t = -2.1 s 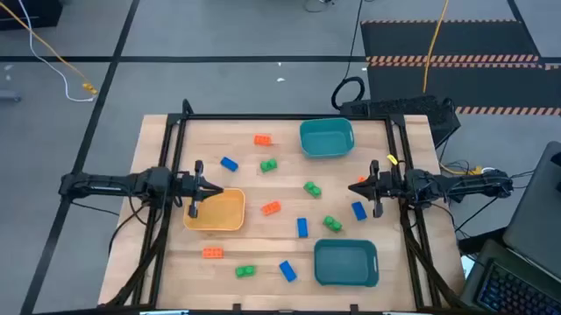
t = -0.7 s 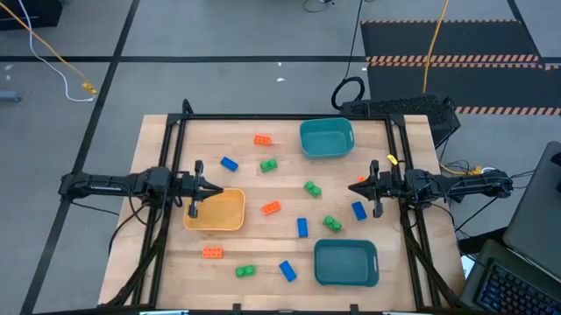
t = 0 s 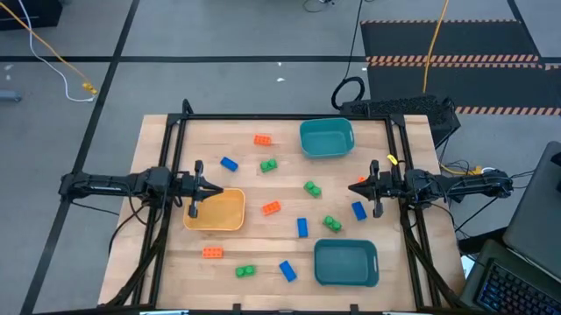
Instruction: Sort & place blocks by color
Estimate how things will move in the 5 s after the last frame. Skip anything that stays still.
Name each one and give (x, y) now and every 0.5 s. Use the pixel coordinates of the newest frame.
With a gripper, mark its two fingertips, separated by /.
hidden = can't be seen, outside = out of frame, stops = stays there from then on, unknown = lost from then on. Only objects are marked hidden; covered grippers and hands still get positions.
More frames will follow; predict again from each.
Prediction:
robot's right gripper: (348, 189)/(348, 189) (348, 189)/(348, 189) (348, 189)/(348, 189) (348, 189)/(348, 189) (348, 189)/(348, 189) (348, 189)/(348, 189) (349, 188)/(349, 188) (350, 185)/(350, 185) (349, 185)/(349, 185) (349, 186)/(349, 186) (347, 179)/(348, 174)

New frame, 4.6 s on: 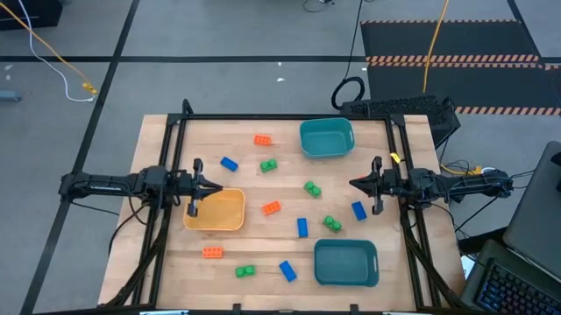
robot's left gripper: (223, 188)/(223, 190) (222, 185)/(222, 187) (223, 166)/(226, 179) (233, 146)/(239, 165) (238, 149)/(243, 168) (237, 154)/(242, 174) stops
robot's right gripper: (349, 184)/(349, 184) (346, 175)/(348, 168) (345, 169)/(352, 158) (364, 184)/(371, 172) (366, 187)/(373, 174) (364, 190)/(373, 178) (361, 188)/(371, 178) (365, 191)/(370, 185) (366, 186)/(370, 181) (337, 160)/(341, 154) (336, 137)/(340, 132)

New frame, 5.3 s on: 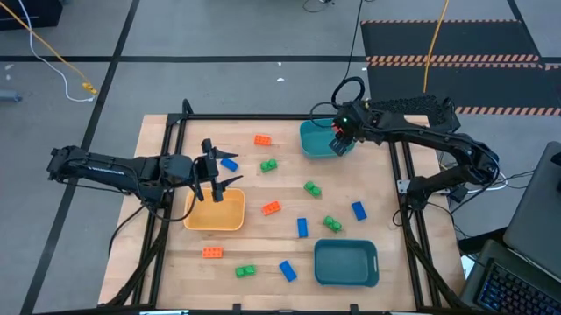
orange block: (337, 129) (331, 140) stops
green block: (312, 189) (312, 189) (312, 189) (312, 189) (312, 189) (312, 189) (312, 189) (312, 189) hidden (312, 184) (303, 197)
robot's right gripper: (338, 134)/(343, 128) (333, 135)/(340, 127) (321, 145)/(331, 133) (311, 174)/(319, 159) (307, 196)/(312, 182) (311, 192)/(318, 179) (310, 197)/(317, 184) (312, 196)/(319, 184) (313, 190)/(318, 181) (314, 188)/(316, 182) (313, 200)/(314, 193)

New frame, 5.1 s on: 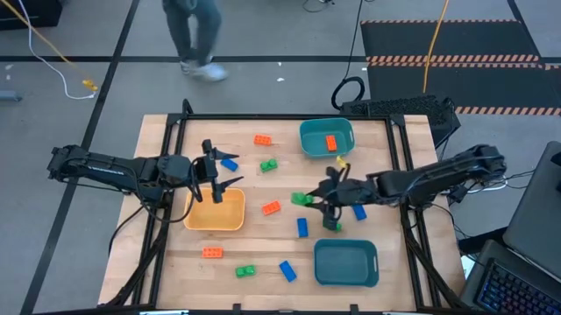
green block: (302, 199) (266, 195) (248, 198) (235, 202) (222, 206) (208, 211) stops
robot's right gripper: (305, 201)/(306, 194) (268, 198)/(269, 191) (245, 206)/(245, 200) (240, 207)/(240, 201) (239, 202)/(241, 188) (250, 188)/(254, 172) (311, 190)/(318, 176) (350, 204)/(361, 193) (353, 214)/(365, 204) (356, 215)/(366, 205) (359, 208)/(363, 203)

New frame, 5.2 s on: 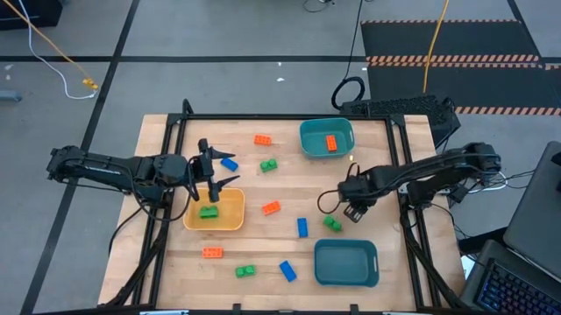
blue block: hidden (340, 229) (345, 251) (346, 260) stops
robot's right gripper: (359, 206)/(363, 200) (338, 227)/(338, 221) (347, 263)/(349, 257) (347, 263)/(353, 248) (317, 233)/(320, 219) (302, 220)/(308, 203) (298, 217)/(308, 202) (302, 222)/(311, 210) (299, 226)/(308, 214) (299, 228)/(307, 216) (312, 218)/(314, 212)

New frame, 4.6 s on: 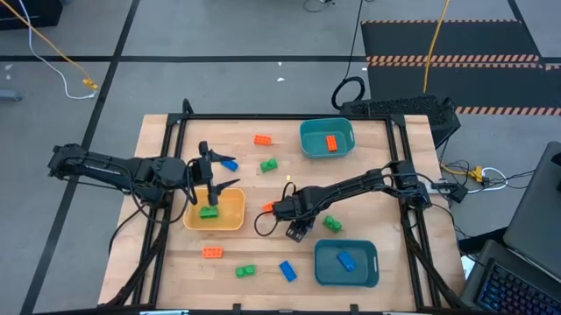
robot's right gripper: (300, 227)/(307, 214) (317, 215)/(318, 209) (336, 224)/(339, 217) (338, 248)/(341, 241) (336, 259)/(339, 248) (323, 235)/(327, 226) (334, 218)/(338, 208) (331, 221)/(337, 208) (334, 220)/(341, 207) (336, 211)/(338, 206) (297, 191)/(298, 184)

